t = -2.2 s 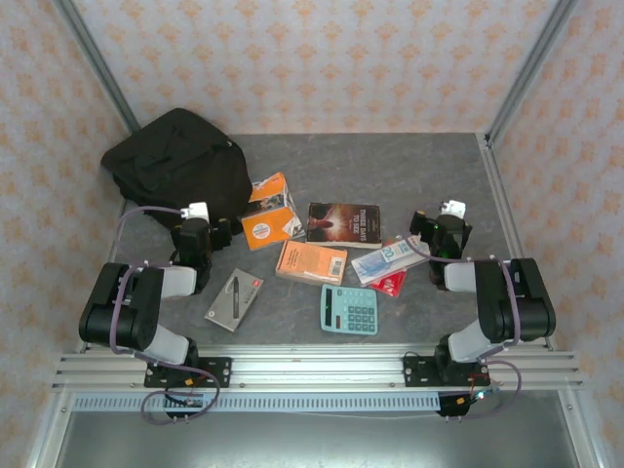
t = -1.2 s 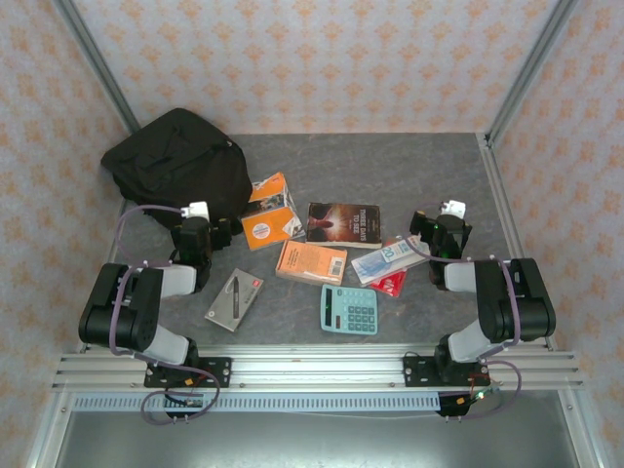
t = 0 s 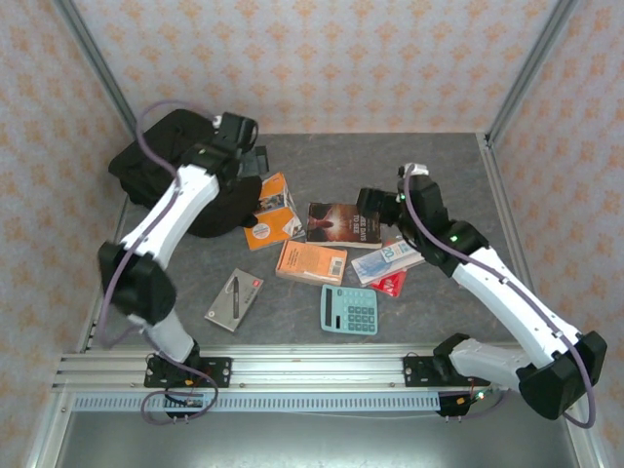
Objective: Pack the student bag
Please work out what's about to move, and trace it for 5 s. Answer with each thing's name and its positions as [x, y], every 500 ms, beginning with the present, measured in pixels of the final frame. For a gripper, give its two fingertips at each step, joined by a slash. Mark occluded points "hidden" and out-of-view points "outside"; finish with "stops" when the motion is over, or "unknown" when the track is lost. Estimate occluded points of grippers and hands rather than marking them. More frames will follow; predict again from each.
black backpack: [188, 174] [189, 173] [203, 167] [252, 174] [314, 195] [317, 210] [318, 220] [318, 220] [318, 220] [320, 218] [325, 217]
robot's left gripper: [220, 164]/[255, 159] [248, 181]/[262, 183] [257, 174]/[257, 174] [311, 157]/[311, 157] [344, 225]/[344, 225] [338, 259]/[339, 264] [337, 221]/[349, 232] [352, 222]/[363, 222] [342, 217]/[354, 211] [349, 221]/[360, 213] [355, 221]/[359, 217]
robot's right gripper: [367, 193]/[403, 199] [369, 215]/[397, 217] [379, 218]/[404, 221] [404, 215]/[432, 220] [418, 221]/[447, 231] [410, 219]/[433, 236] [384, 203]/[398, 220] [372, 203]/[382, 216] [372, 215]/[372, 215] stops

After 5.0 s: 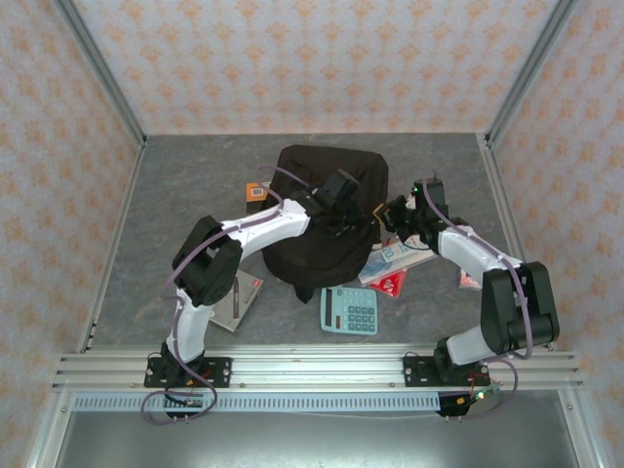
black backpack: [326, 216] [330, 216] [335, 215] [339, 214] [342, 210] [338, 209] [336, 207] [334, 207] stops
robot's left gripper: [355, 220]/[359, 217] [363, 216]/[363, 216] [361, 215]/[361, 215] [374, 220]/[374, 220] [362, 229]/[363, 229] [356, 232]/[365, 231] [357, 235]/[363, 234] [358, 237]/[364, 237] [357, 237]/[361, 237] [338, 215]/[344, 212] [360, 203]/[366, 198]
robot's right gripper: [376, 214]/[376, 214] [382, 215]/[382, 215] [387, 214]/[387, 214] [394, 213]/[394, 213] [397, 207]/[397, 207] [385, 197]/[385, 197] [392, 196]/[401, 212] [383, 214]/[391, 225] [380, 213]/[380, 213] [377, 197]/[377, 197] [377, 200]/[377, 200]

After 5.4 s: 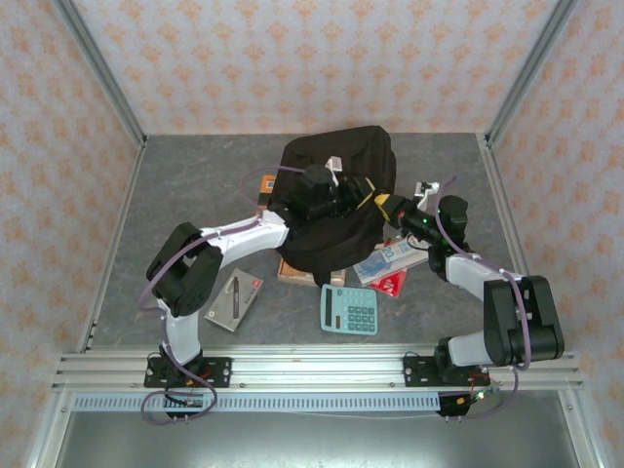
black backpack: [332, 201] [332, 201] [333, 202] [334, 207] [334, 207] [335, 207] [338, 207] [339, 203] [341, 190] [344, 192] [347, 194]
robot's left gripper: [369, 191]/[373, 187] [372, 197]/[377, 190] [374, 191]/[374, 191] [372, 193]/[372, 193] [373, 195]/[373, 195] [379, 204]/[379, 204] [370, 215]/[370, 215] [350, 228]/[350, 228] [324, 223]/[324, 223] [326, 219]/[326, 219] [363, 217]/[363, 217]
robot's right gripper: [377, 200]/[377, 200] [377, 201]/[377, 201] [377, 202]/[377, 202] [384, 191]/[390, 208] [386, 195]/[392, 208] [387, 201]/[387, 201] [392, 200]/[392, 200] [393, 199]/[393, 199] [392, 184]/[392, 184] [397, 169]/[410, 183] [394, 199]/[403, 220]

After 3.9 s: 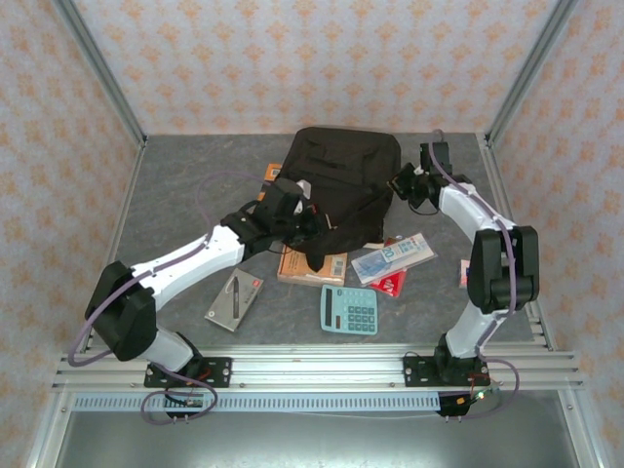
black backpack: [340, 190] [343, 192] [346, 193] [348, 195] [348, 195] [349, 194] [355, 192] [363, 193] [371, 193] [379, 194] [379, 193]
robot's left gripper: [327, 225]/[327, 225] [320, 226]/[320, 226] [358, 214]/[358, 214] [371, 225]/[371, 225] [370, 224]/[370, 224] [349, 223]/[349, 223] [324, 217]/[324, 217] [314, 209]/[314, 209] [342, 213]/[342, 213] [372, 219]/[372, 219] [372, 222]/[372, 222]
robot's right gripper: [394, 185]/[394, 185] [395, 171]/[407, 185] [396, 188]/[406, 207] [386, 214]/[392, 231] [379, 225]/[379, 225] [384, 229]/[384, 229] [393, 227]/[393, 227] [398, 219]/[404, 225] [405, 209]/[415, 228] [402, 232]/[408, 253] [399, 243]/[399, 243]

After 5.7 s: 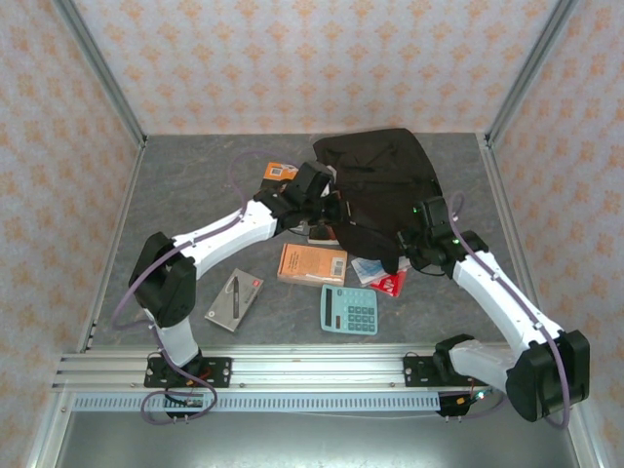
robot's left gripper: [345, 211]/[345, 211] [332, 199]/[332, 199] [320, 187]/[320, 187] [313, 179]/[329, 179] [364, 202]/[378, 219] [367, 216]/[379, 235] [368, 209]/[380, 228] [373, 216]/[377, 222] [373, 194]/[373, 194] [374, 195]/[385, 209] [377, 214]/[391, 234]

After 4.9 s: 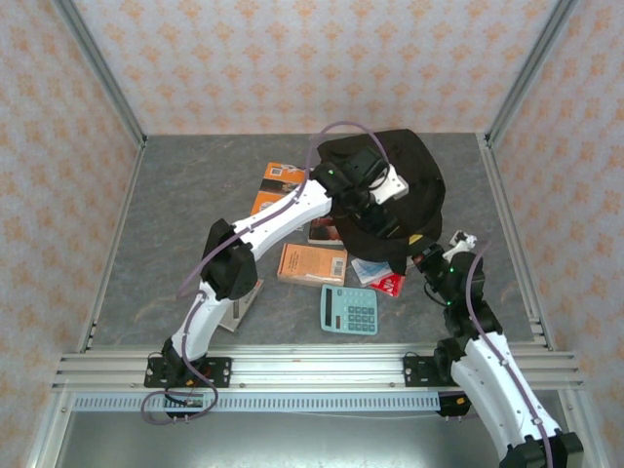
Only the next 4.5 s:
robot's left gripper: [377, 208]/[391, 226] [373, 221]/[388, 243] [375, 227]/[388, 253] [382, 241]/[382, 241] [382, 211]/[382, 211] [379, 200]/[379, 200] [381, 202]/[381, 202] [381, 207]/[381, 207] [384, 189]/[397, 209] [395, 204]/[408, 225]
robot's right gripper: [414, 238]/[414, 238] [410, 262]/[410, 262] [410, 263]/[410, 263] [412, 263]/[412, 263] [417, 263]/[417, 263] [423, 230]/[435, 248] [424, 192]/[431, 214] [431, 201]/[431, 201] [435, 197]/[435, 197] [436, 196]/[436, 196]

